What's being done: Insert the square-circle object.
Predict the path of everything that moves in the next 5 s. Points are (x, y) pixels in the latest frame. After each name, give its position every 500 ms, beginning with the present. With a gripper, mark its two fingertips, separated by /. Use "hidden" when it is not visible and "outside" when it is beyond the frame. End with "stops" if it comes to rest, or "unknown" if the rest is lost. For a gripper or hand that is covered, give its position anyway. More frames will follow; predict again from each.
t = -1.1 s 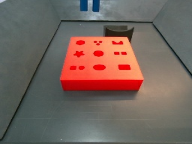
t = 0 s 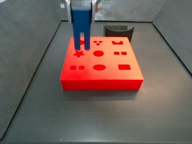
blue square-circle peg: (82, 29) (79, 35) (76, 41) (75, 48) (75, 52) (75, 55) (75, 58) (75, 62) (76, 63) (77, 63) (78, 63)
gripper: (90, 23)/(73, 23) (86, 28)/(71, 29) (83, 35)/(68, 36) (82, 42)/(67, 42) (81, 47)/(67, 47) (83, 47)/(69, 47) (82, 51)/(68, 51) (81, 57)/(68, 56) (82, 58)/(69, 57) (84, 58)/(71, 58) (84, 58)/(71, 58)

